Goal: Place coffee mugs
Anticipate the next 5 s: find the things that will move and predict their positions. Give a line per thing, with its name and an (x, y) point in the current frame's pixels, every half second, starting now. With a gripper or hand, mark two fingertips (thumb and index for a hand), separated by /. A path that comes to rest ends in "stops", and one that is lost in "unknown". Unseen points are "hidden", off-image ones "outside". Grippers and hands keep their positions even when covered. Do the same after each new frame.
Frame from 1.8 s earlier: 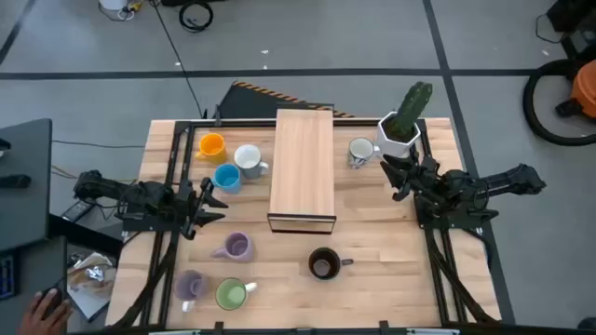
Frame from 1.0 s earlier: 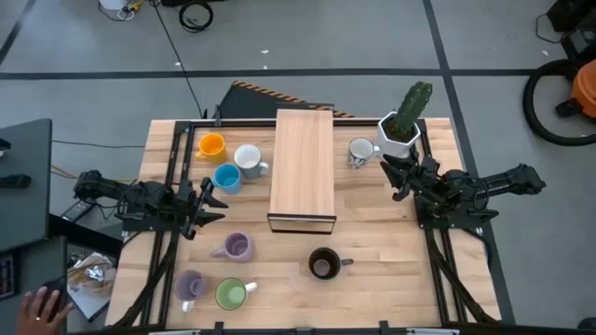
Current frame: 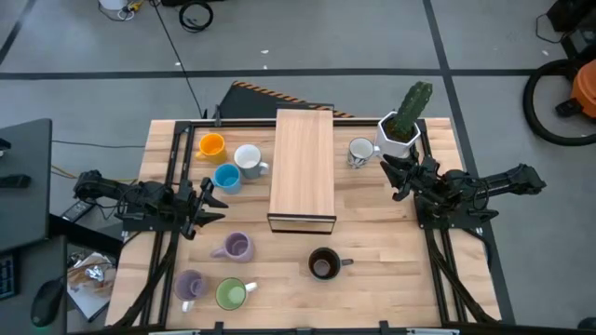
robot's left gripper: (228, 208)/(226, 215) (228, 208)/(226, 215) (227, 198)/(225, 205) (225, 191)/(223, 199) (225, 183)/(225, 189) stops
robot's right gripper: (380, 162)/(382, 155) (380, 162)/(382, 155) (386, 156)/(388, 149) (386, 157)/(388, 150) (377, 156)/(381, 148) (369, 152)/(375, 145) (363, 151)/(367, 143) (366, 164)/(366, 152) (363, 166)/(363, 156) (361, 164)/(361, 161) (359, 157)/(359, 156)

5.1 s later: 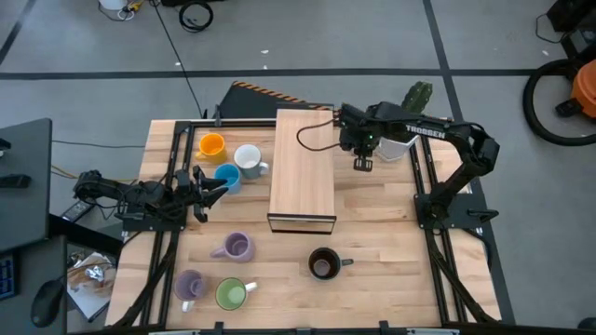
white patterned mug: hidden (355, 124) (334, 118) (325, 115) (326, 115) (326, 114) (325, 113) (323, 111) stops
hand on the right: outside outside outside outside (367, 333)/(368, 323) (365, 333)/(364, 321) (361, 332)/(359, 318) (361, 332)/(358, 315) (364, 332)/(361, 315) (366, 333)/(366, 317) outside
robot's right gripper: (359, 153)/(359, 152) (356, 134)/(357, 132) (336, 128)/(336, 127) (328, 126)/(328, 124) (326, 126)/(326, 122) (325, 123)/(324, 116) (321, 121)/(319, 114) (319, 118)/(317, 111) (321, 118)/(319, 110) (323, 119)/(322, 108) (327, 115)/(327, 98)

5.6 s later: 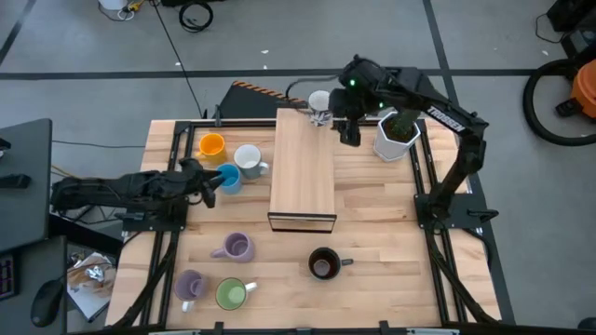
blue mug: (226, 179) (226, 179) (226, 179) (226, 179) (226, 179) hidden hidden hidden (270, 121) (279, 118) (286, 115)
robot's left gripper: (223, 173)/(227, 177) (230, 178)/(234, 183) (233, 181)/(236, 187) (232, 188)/(235, 194) (230, 192)/(232, 195) (229, 195)/(230, 195) (227, 176)/(227, 177) (238, 150)/(238, 151) (266, 138)/(266, 138) (283, 130)/(283, 130) (289, 125)/(289, 126)
robot's right gripper: (332, 133)/(333, 115) (330, 146)/(333, 128) (330, 170)/(331, 152) (327, 184)/(327, 166) (326, 186)/(326, 168) (326, 186)/(326, 168) (326, 186)/(326, 168) (326, 186)/(326, 168) (333, 172)/(337, 154) (342, 173)/(347, 157) (344, 173)/(348, 156)

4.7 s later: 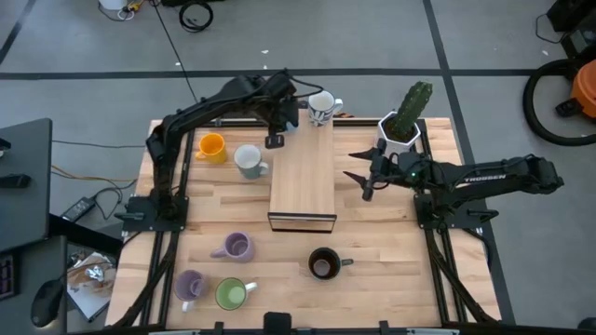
robot's left gripper: (286, 128)/(286, 129) (290, 123)/(290, 124) (290, 120)/(290, 121) (289, 115)/(290, 120) (291, 111)/(292, 121) (291, 108)/(293, 117) (290, 102)/(292, 111) (279, 122)/(279, 132) (256, 138)/(258, 147) (227, 143)/(232, 150) (218, 148)/(223, 154)

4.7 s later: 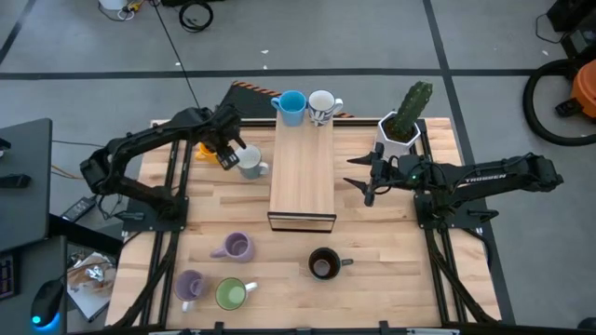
yellow mug: (211, 149) (211, 149) (211, 145) (210, 141) (228, 127) (255, 132) (278, 138) (284, 136) stops
robot's left gripper: (223, 147)/(228, 154) (219, 151)/(224, 157) (220, 155)/(222, 157) (221, 152)/(221, 152) (226, 124)/(227, 125) (253, 148)/(253, 148) (280, 144)/(280, 145) (285, 143)/(284, 144) (284, 139)/(284, 142) (287, 133)/(286, 140) (287, 132)/(286, 138)

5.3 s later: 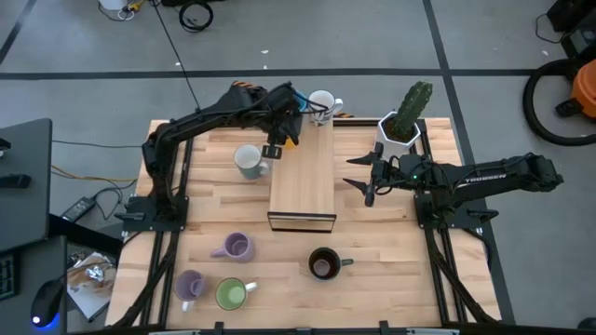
robot's left gripper: (289, 129)/(288, 137) (286, 124)/(286, 134) (284, 145)/(284, 153) (268, 144)/(268, 153) (254, 149)/(256, 157) (246, 168)/(249, 174) (251, 166)/(253, 173) (253, 159)/(256, 166) (249, 160)/(250, 167) (247, 158)/(249, 165) (252, 162)/(252, 168)

